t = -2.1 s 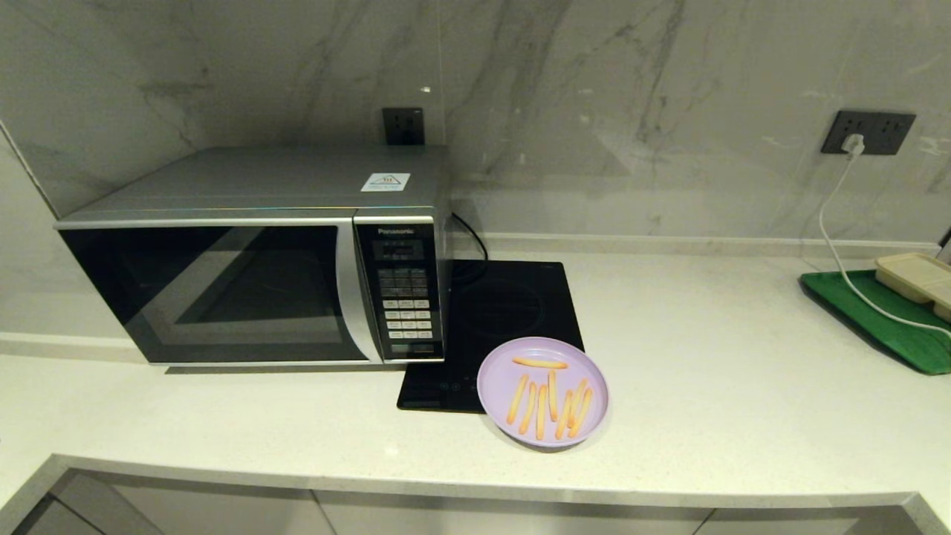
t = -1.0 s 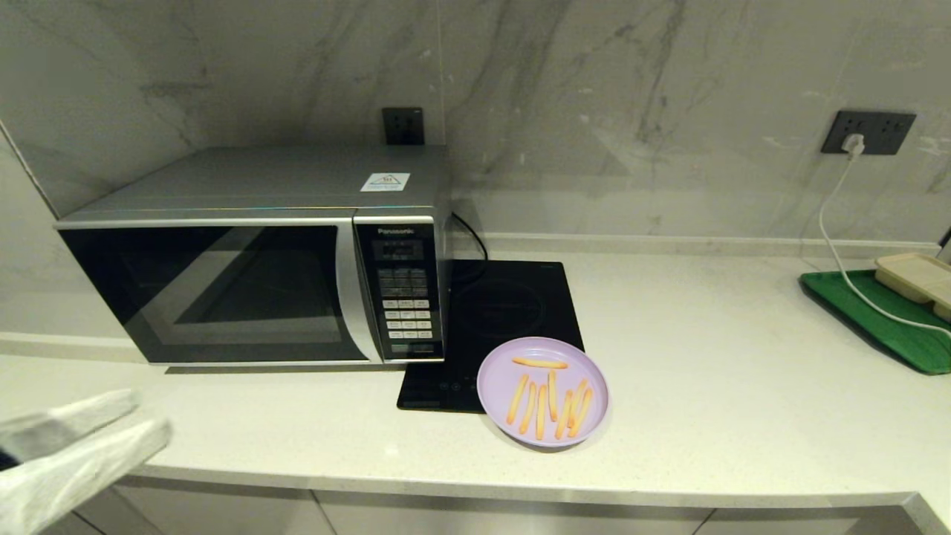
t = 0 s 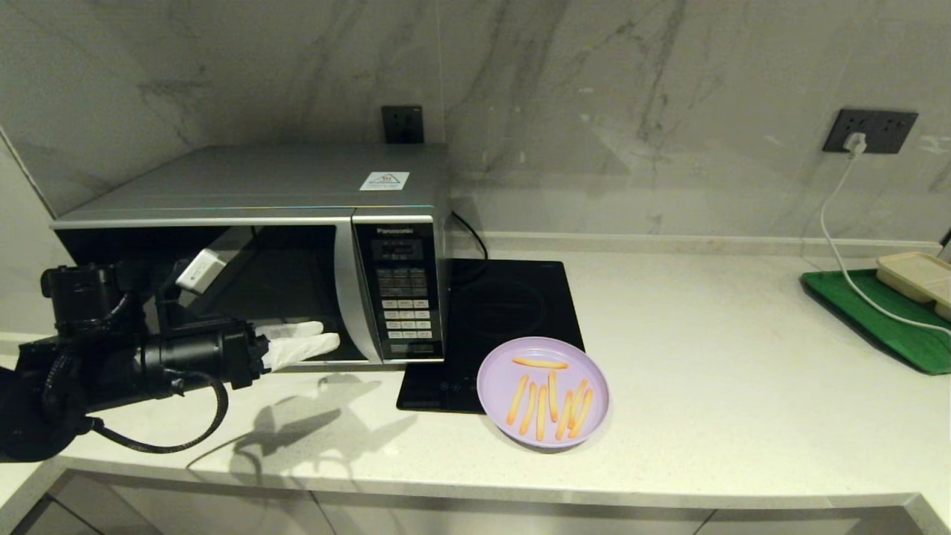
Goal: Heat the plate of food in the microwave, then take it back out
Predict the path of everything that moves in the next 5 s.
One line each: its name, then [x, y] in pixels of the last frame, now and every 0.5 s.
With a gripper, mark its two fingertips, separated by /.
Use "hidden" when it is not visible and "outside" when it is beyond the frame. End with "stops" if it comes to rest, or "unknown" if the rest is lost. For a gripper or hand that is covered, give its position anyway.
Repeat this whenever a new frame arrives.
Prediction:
microwave door: [221, 294] [221, 294] [221, 294] [221, 294] [223, 295] [219, 308] [214, 322] stops
robot's left gripper: [319, 329]/[340, 338] [330, 312]/[349, 326] [343, 307]/[363, 323] [355, 312]/[374, 329] [370, 323]/[384, 342] [337, 348]/[337, 369] [295, 366]/[290, 391] [197, 376]/[201, 398] [74, 259]/[76, 259] [140, 149]/[143, 149] [235, 183]/[237, 183]

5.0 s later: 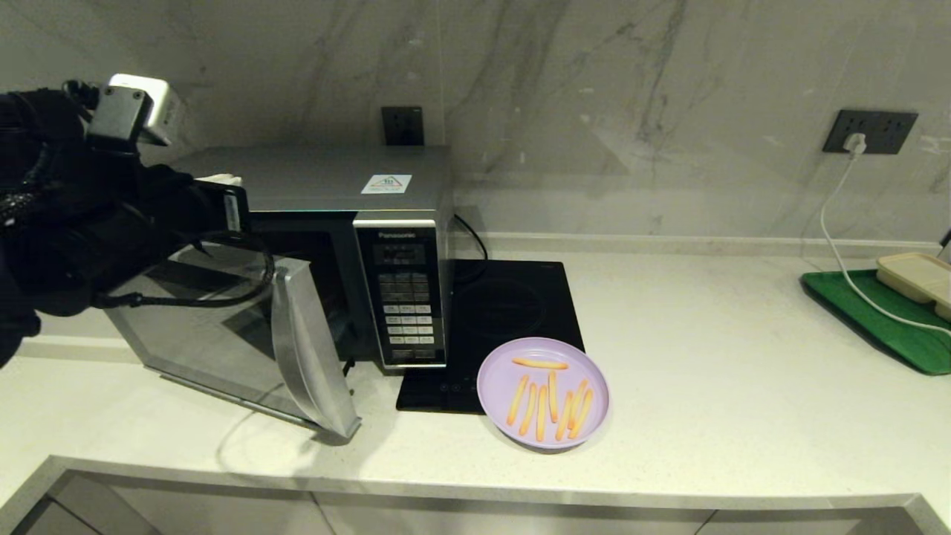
microwave door: [212, 322] [206, 328] [199, 333] [188, 341] [169, 355] [116, 383] [74, 390] [56, 388] [47, 381] [40, 374] [40, 375]
robot's left gripper: [235, 183]/[237, 183] [241, 202]/[244, 202] [244, 238]/[246, 239] [266, 253]/[268, 254] [234, 274]/[236, 275] [144, 314]/[147, 315] [50, 322]/[53, 322] outside outside outside outside

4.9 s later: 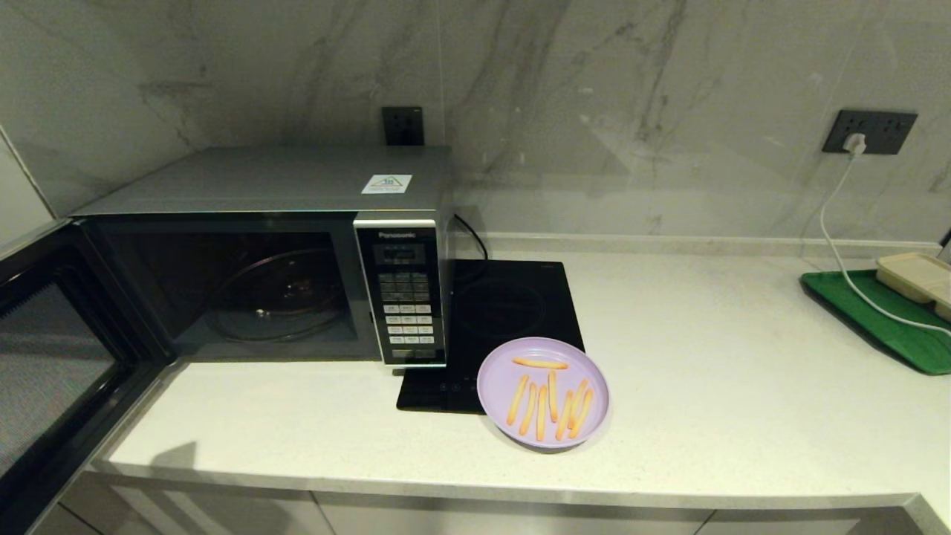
robot's left gripper: outside outside outside outside [105, 353]/[108, 353] [315, 374]/[317, 374] [435, 381]/[437, 381] [426, 404]/[472, 395] [441, 394]/[504, 380] [441, 404]/[509, 390] [433, 409]/[503, 396]

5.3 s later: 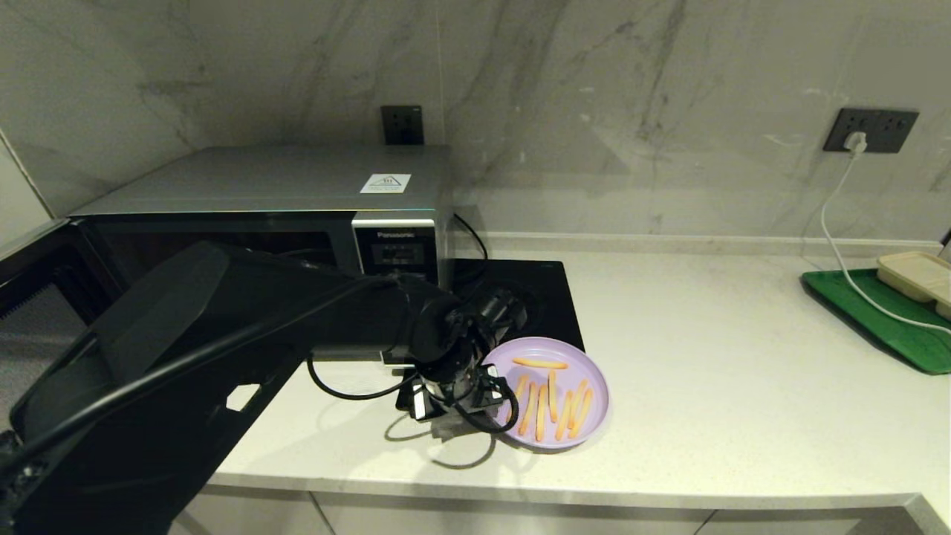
purple plate of fries: [542, 392] [543, 392] [544, 392] [541, 399] [540, 406] [540, 414] [543, 422] [548, 430] [550, 435] [545, 435] [536, 431]
robot's left gripper: [426, 413]/[496, 400] [422, 416]/[491, 403] [427, 418]/[496, 407] [440, 418]/[489, 411] [465, 423]/[475, 422] [463, 425]/[474, 424] [470, 420]/[474, 419] [475, 431]/[479, 431] [475, 429]/[478, 429] [469, 443]/[473, 442] [461, 438]/[464, 437]

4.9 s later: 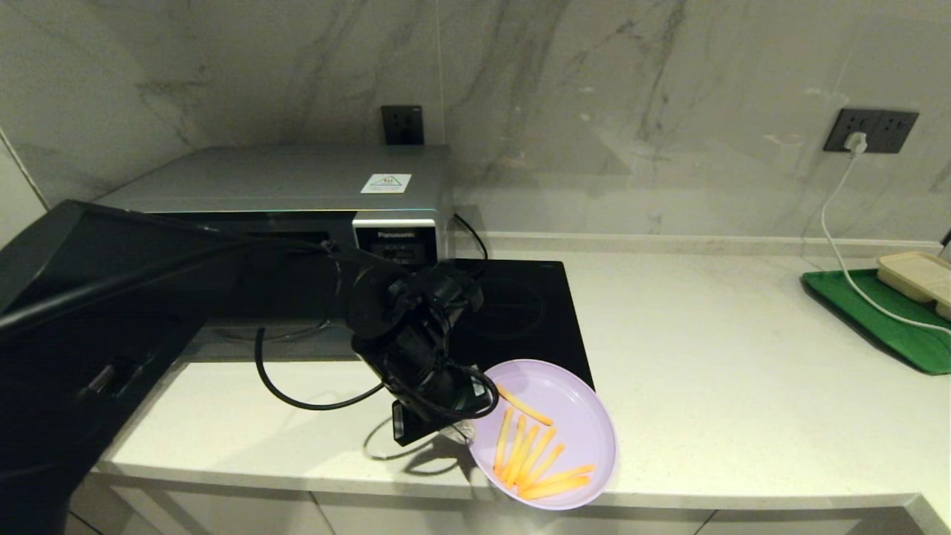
purple plate of fries: [541, 434] [517, 441] [476, 447] [396, 432] [326, 417] [291, 389] [280, 355] [273, 330] [271, 315] [264, 304] [258, 294]
robot's left gripper: [465, 439]/[468, 438] [440, 443]/[443, 442] [398, 463]/[401, 461] [311, 465]/[314, 462] [235, 465]/[238, 462] [210, 442]/[213, 439] [215, 404]/[217, 401] [217, 377]/[218, 374] [225, 361]/[227, 358] [226, 345]/[227, 342] [227, 334]/[228, 331]

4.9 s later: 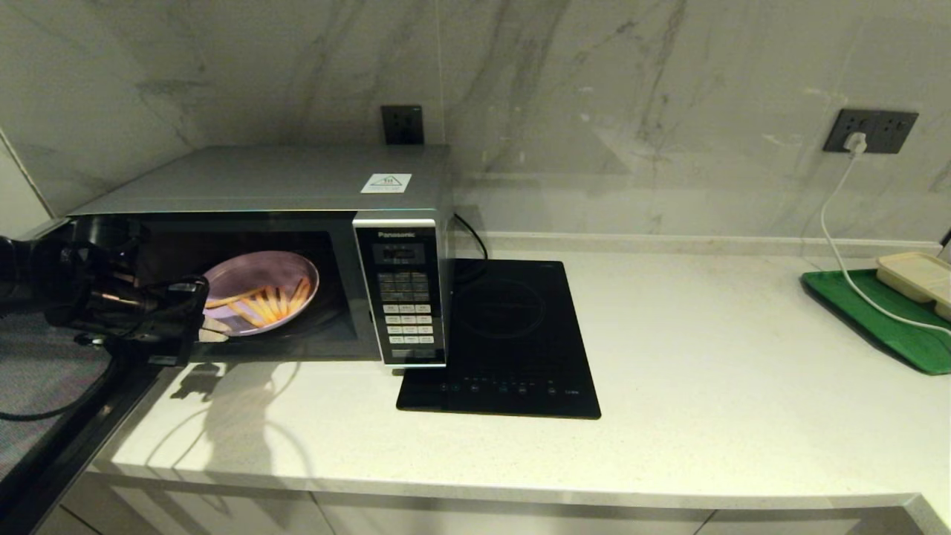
purple plate of fries: [256, 294] [278, 293] [288, 290] [282, 291] [279, 294] stops
robot's left gripper: [223, 335]/[224, 332] [252, 333]/[253, 330] [260, 330]/[261, 327] [250, 329]/[251, 327] [250, 333]/[250, 331] [246, 347]/[255, 313] [245, 337]/[258, 283] [245, 358]/[265, 301] [206, 386]/[208, 382] outside outside

